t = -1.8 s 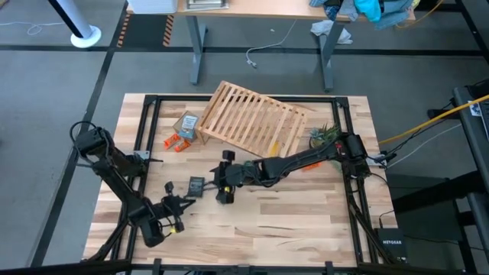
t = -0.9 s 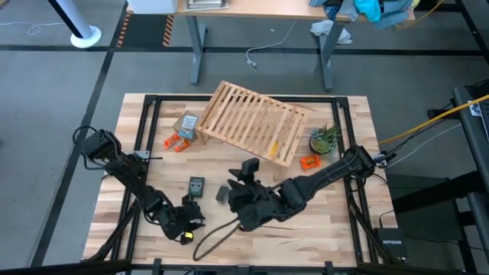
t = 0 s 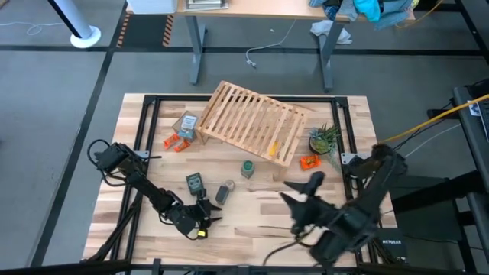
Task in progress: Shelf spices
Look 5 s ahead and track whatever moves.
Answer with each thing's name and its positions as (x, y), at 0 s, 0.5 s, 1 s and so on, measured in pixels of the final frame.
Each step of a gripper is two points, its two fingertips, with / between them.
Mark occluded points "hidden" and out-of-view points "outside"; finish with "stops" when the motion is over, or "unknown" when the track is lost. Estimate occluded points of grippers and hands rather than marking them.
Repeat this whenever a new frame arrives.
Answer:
dark spice tin with green label: (195, 184) (195, 183) (195, 183) (195, 183) (194, 181) (193, 179) (193, 177) (193, 176) (193, 176) (193, 176) (189, 172)
black spice tin: (222, 195) (222, 195) (222, 195) (222, 195) (223, 195) (223, 195) (224, 195) (225, 196) (225, 196) (227, 195) (226, 185)
small jar with silver lid: (230, 186) (230, 186) (230, 186) (230, 186) (230, 186) (230, 186) (230, 186) (230, 186) (230, 186) (231, 183) (232, 176)
robot's left gripper: (223, 210)/(223, 217) (224, 208)/(224, 215) (221, 209)/(222, 217) (219, 210)/(220, 217) (218, 211)/(219, 219) (213, 198)/(216, 204) (219, 207)/(220, 213) (218, 211)/(220, 221) (221, 203)/(224, 213) (224, 194)/(228, 203) (222, 186)/(227, 195)
robot's right gripper: (280, 192)/(283, 181) (295, 185)/(300, 176) (292, 190)/(296, 181) (290, 194)/(294, 185) (291, 193)/(294, 185) (290, 196)/(293, 187) (289, 197)/(292, 188) stops

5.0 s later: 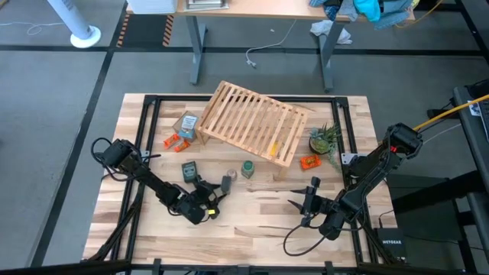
black spice tin: (226, 185) (226, 183) (225, 182) (224, 180) (222, 179) (219, 175) (214, 156) (208, 138) (208, 125) (216, 120) (219, 119)
robot's left gripper: (222, 186)/(227, 195) (216, 183)/(222, 192) (221, 185)/(226, 194) (222, 177)/(228, 186) (222, 173)/(228, 181) (221, 178)/(223, 182) (215, 182)/(218, 187) (204, 141)/(206, 146) (209, 119)/(210, 124) (218, 121)/(219, 125) (221, 117)/(222, 124)

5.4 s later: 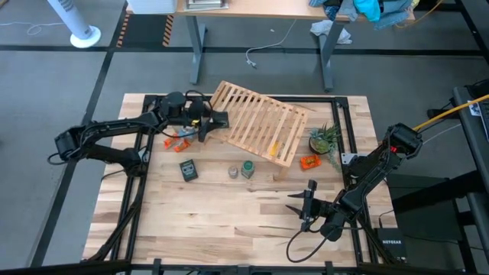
dark spice tin with green label: (189, 170) (189, 170) (189, 170) (189, 170) (189, 170) (189, 170) (191, 172) (197, 178) (200, 181) (201, 182) (205, 186)
robot's left gripper: (221, 114)/(223, 123) (222, 107)/(224, 116) (204, 112)/(205, 121) (179, 150)/(180, 153) (186, 160)/(186, 160) (182, 158)/(182, 158) (185, 161)/(185, 161) (187, 174)/(187, 174) (186, 173)/(186, 173) (193, 172)/(193, 172) (199, 179)/(199, 179)
robot's right gripper: (286, 206)/(288, 196) (286, 206)/(288, 197) (285, 207)/(287, 198) (283, 208)/(285, 199) (283, 208)/(285, 199) (283, 208)/(285, 199) (276, 209)/(277, 203) (258, 212)/(258, 212) (248, 209)/(248, 209) (236, 204)/(236, 203) (226, 199)/(226, 199)

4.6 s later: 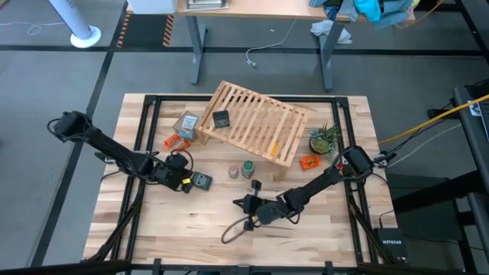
dark spice tin with green label: (201, 182) (206, 187) (212, 195) (212, 196) (213, 197) (215, 198) (215, 200) (216, 205) stops
robot's left gripper: (194, 173)/(194, 173) (200, 181)/(200, 181) (204, 186)/(204, 186) (201, 183)/(201, 183) (205, 190)/(205, 190) (210, 193)/(210, 193) (211, 195)/(211, 195) (211, 199)/(211, 199) stops
robot's right gripper: (233, 201)/(233, 201) (225, 200)/(225, 200) (223, 200)/(223, 200) (223, 200)/(223, 200) (223, 202)/(223, 202) (222, 203)/(222, 203) (222, 203)/(222, 203) (223, 207)/(223, 206) (223, 208)/(224, 207) (222, 209)/(222, 209) (218, 211)/(218, 211)

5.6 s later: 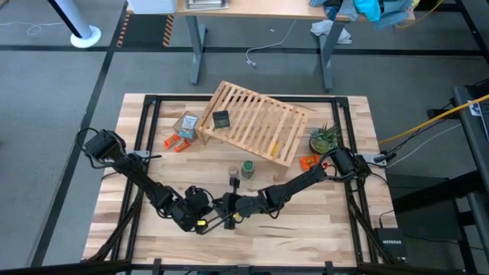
robot's left gripper: (213, 209)/(213, 209) (212, 204)/(212, 204) (210, 202)/(210, 202) (192, 199)/(192, 199) (188, 209)/(188, 210) (197, 198)/(198, 206) (204, 193)/(205, 202) (210, 201)/(209, 210) (215, 203)/(213, 211) (218, 205)/(216, 212) (220, 207)/(216, 214)
robot's right gripper: (213, 203)/(213, 203) (212, 202)/(212, 202) (213, 202)/(213, 201) (240, 196)/(240, 196) (270, 201)/(270, 201) (276, 207)/(276, 206) (275, 210)/(275, 210) stops

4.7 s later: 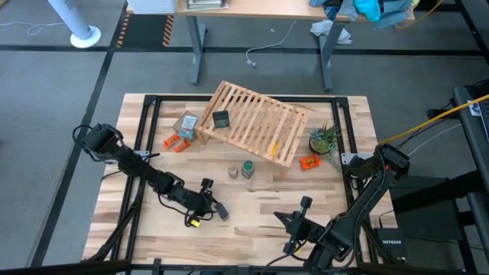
dark spice tin with green label: (222, 212) (222, 215) (222, 216) (222, 216) (222, 216) (222, 216) (222, 217) (222, 218) (222, 216) (226, 200) (230, 185)
robot's left gripper: (219, 204)/(217, 211) (218, 210)/(215, 216) (214, 209)/(212, 216) (217, 206)/(215, 213) (215, 209)/(213, 216) (215, 203)/(214, 213) (218, 209)/(214, 220) (223, 210)/(218, 221) (221, 214)/(217, 222) (223, 209)/(221, 214) (226, 181)/(225, 188)

